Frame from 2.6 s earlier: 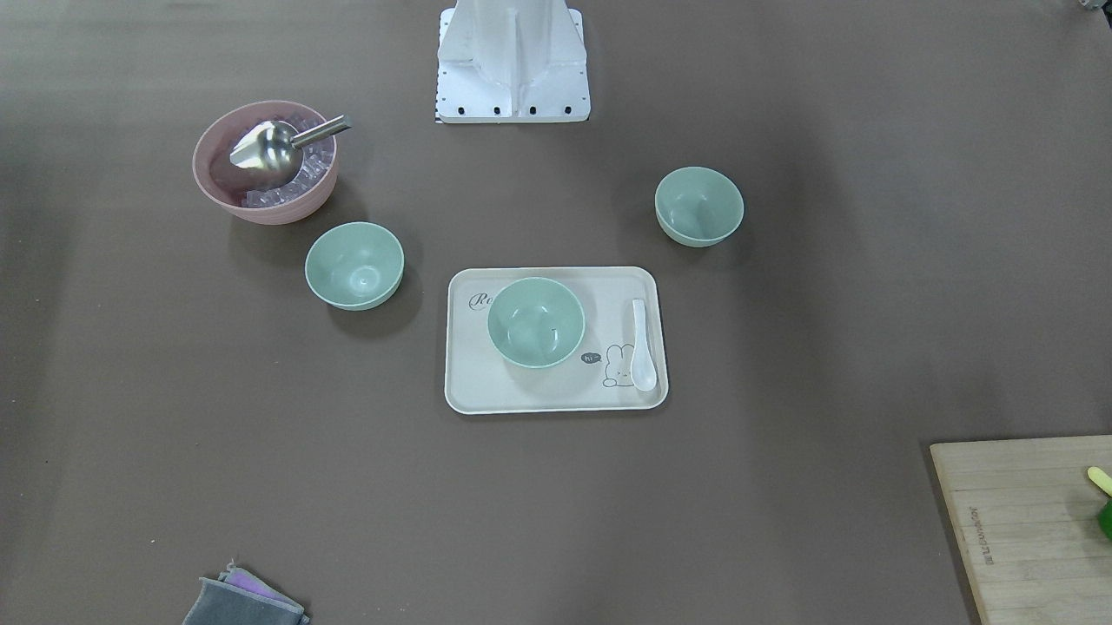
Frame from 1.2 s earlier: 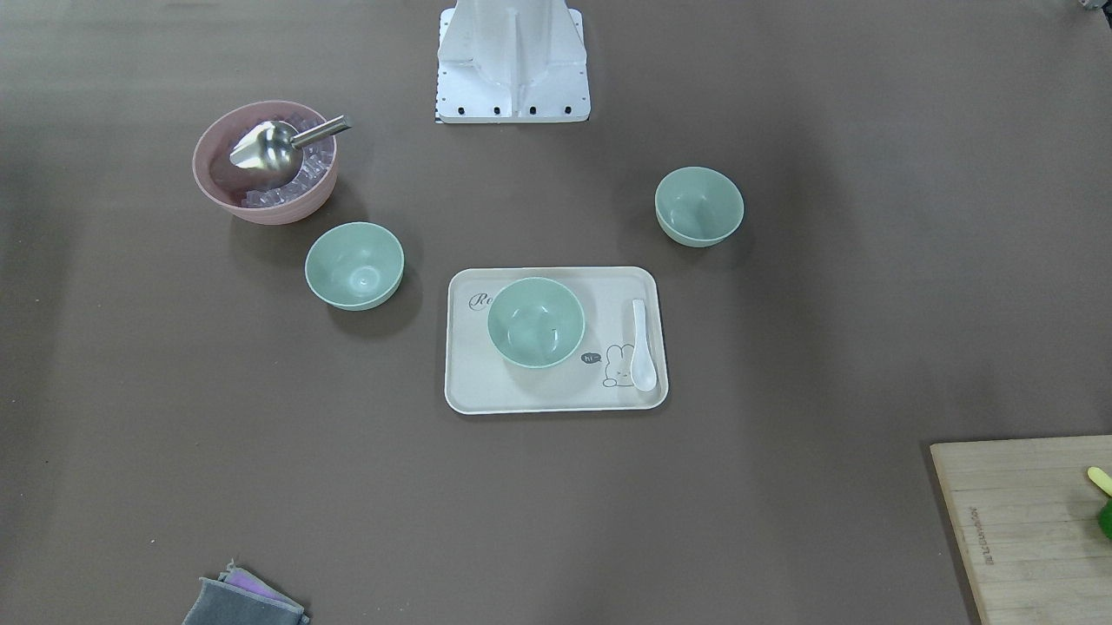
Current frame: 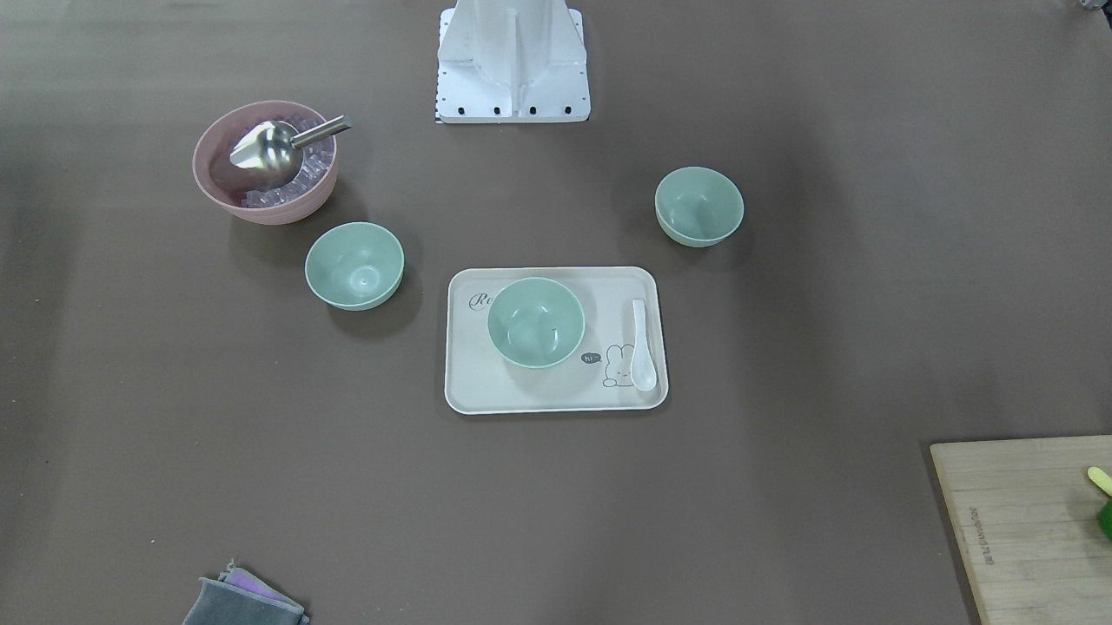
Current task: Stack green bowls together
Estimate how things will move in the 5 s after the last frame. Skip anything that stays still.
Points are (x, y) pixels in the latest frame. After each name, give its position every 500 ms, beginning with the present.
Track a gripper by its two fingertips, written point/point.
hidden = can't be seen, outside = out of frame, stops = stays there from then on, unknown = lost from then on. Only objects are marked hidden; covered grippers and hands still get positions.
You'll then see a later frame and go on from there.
robot's left gripper: outside outside outside outside outside outside outside/(1086, 251) (1083, 268)/(1017, 261) (1072, 271)/(1005, 263) stops
robot's right gripper: outside outside outside outside outside outside outside (107, 283)/(31, 299) (251, 276)/(183, 307) (313, 278)/(252, 314) (327, 276)/(274, 316)

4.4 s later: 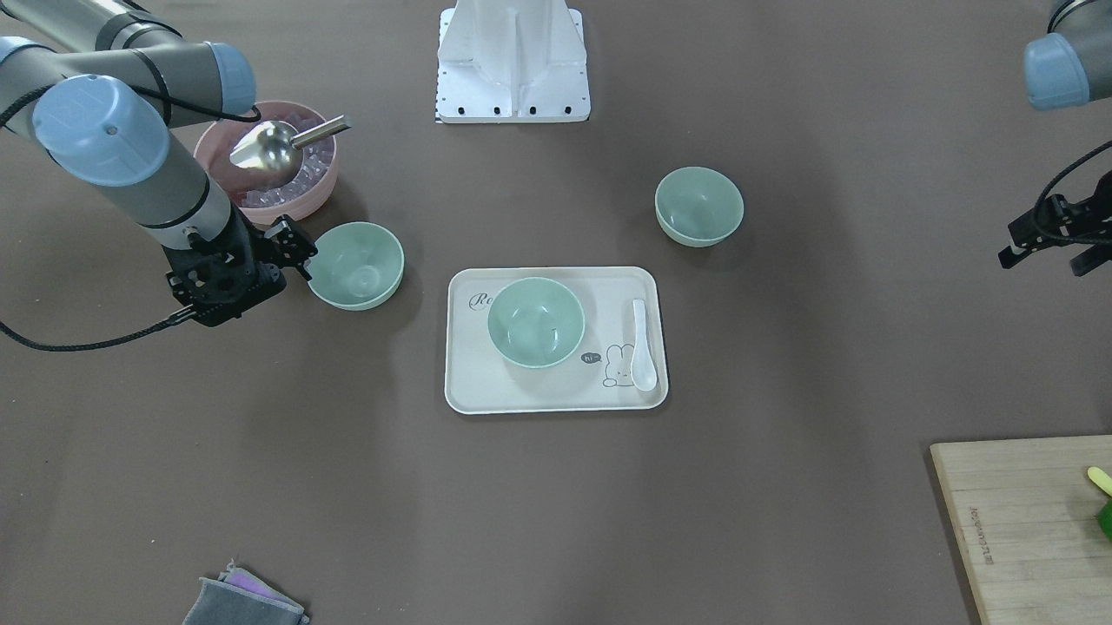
green bowl: (698, 207) (698, 207) (698, 207) (698, 207) (698, 207) (698, 207) (698, 207) (698, 207) (695, 205) (690, 204) (648, 212)
robot's left gripper: (1071, 271)/(1005, 263) (1071, 271)/(1005, 263) (1071, 269)/(1005, 262) (1071, 270)/(1006, 263) (1071, 270)/(1005, 263) (990, 265)/(928, 258) (842, 232)/(785, 226) (774, 230)/(722, 226) (749, 229)/(711, 226) (723, 217)/(717, 216) (723, 206)/(720, 206)
robot's right gripper: (304, 276)/(241, 311) (323, 276)/(269, 316) (334, 279)/(288, 314) (330, 289)/(310, 304) (328, 291)/(326, 293) (304, 298)/(302, 300) (288, 302)/(285, 304) (299, 301)/(296, 303) stops

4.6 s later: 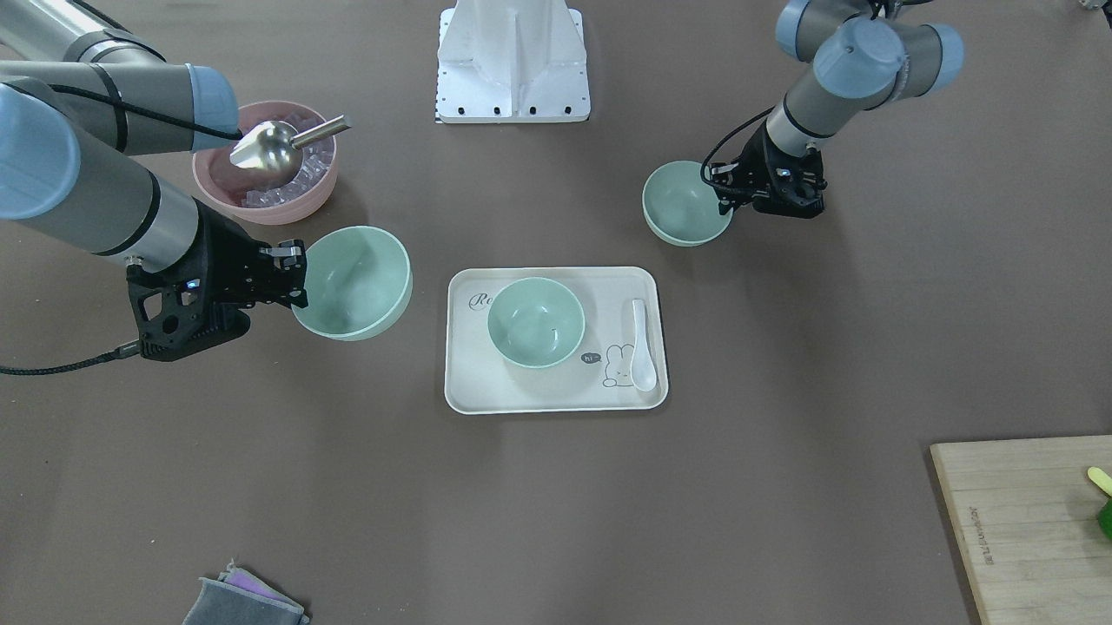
green bowl: (688, 203) (633, 215) (580, 229) (561, 261) (542, 294) (532, 314) stops
robot's left gripper: (724, 212)/(722, 212) (700, 208)/(698, 208) (621, 232)/(619, 232) (591, 293)/(588, 293) (578, 306)/(576, 306) stops

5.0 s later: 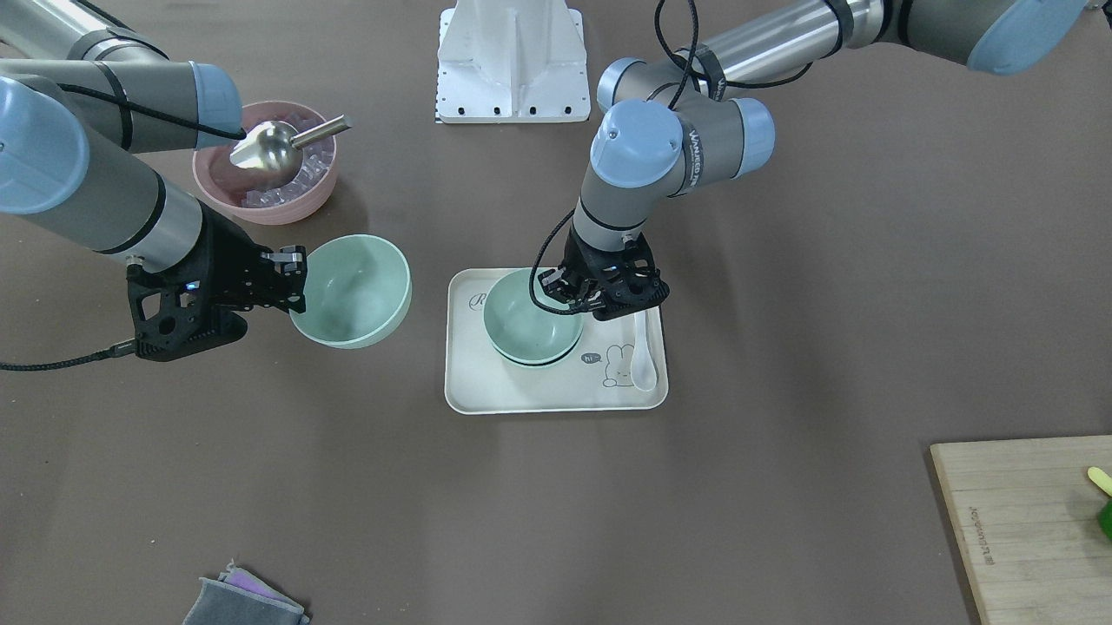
green bowl: (351, 292) (351, 292) (351, 292) (351, 291) (374, 293) (424, 298) (474, 304) (496, 309) (517, 315) stops
robot's left gripper: (576, 306)/(573, 307) (574, 307)/(572, 308) (573, 312)/(570, 313) (572, 315)/(569, 316) (594, 309)/(549, 319) (646, 304)/(586, 315) (748, 285)/(685, 291) (765, 284)/(703, 289) stops
robot's right gripper: (304, 305)/(301, 306) (304, 305)/(301, 306) (304, 305)/(301, 306) (305, 305)/(302, 306) (305, 303)/(302, 304) (332, 302)/(329, 303) (420, 314)/(417, 315) (461, 314)/(459, 315) (472, 322)/(470, 323) stops

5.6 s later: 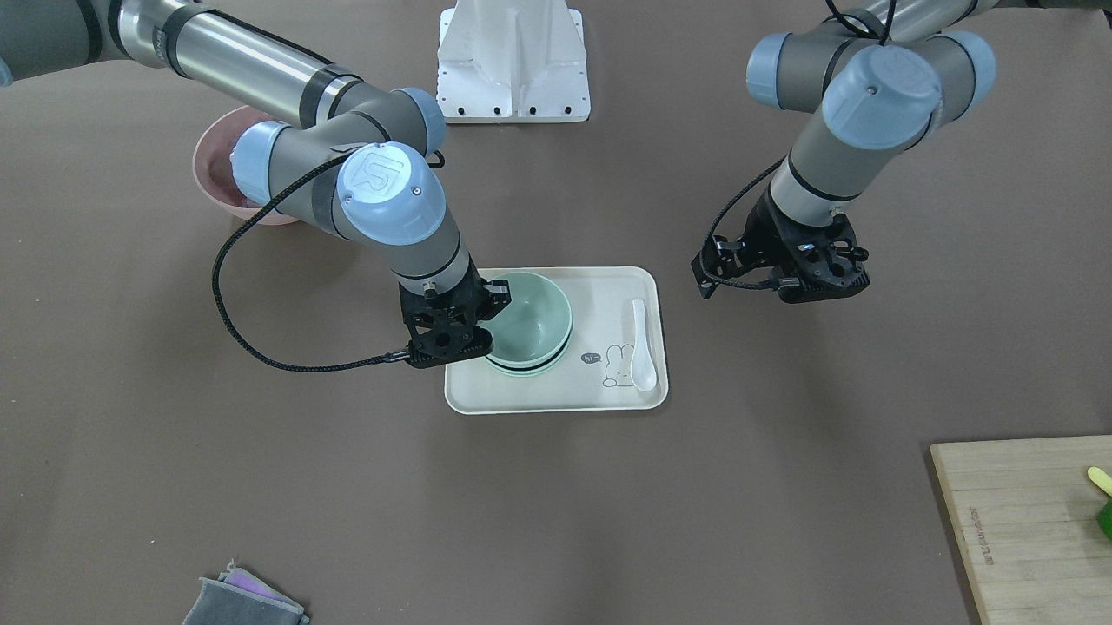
robot's left gripper: (768, 286)/(705, 293) (767, 287)/(705, 294) (768, 290)/(706, 296) (769, 291)/(707, 297) (815, 301)/(749, 306) (1014, 317)/(935, 317) outside/(1075, 281) outside/(1090, 264) outside/(1100, 260) outside outside
robot's right gripper: (473, 326)/(471, 326) (476, 327)/(473, 328) (478, 327)/(469, 329) (496, 322)/(454, 332) (489, 322)/(422, 337) (361, 309)/(285, 326) (89, 321)/outside outside outside outside outside

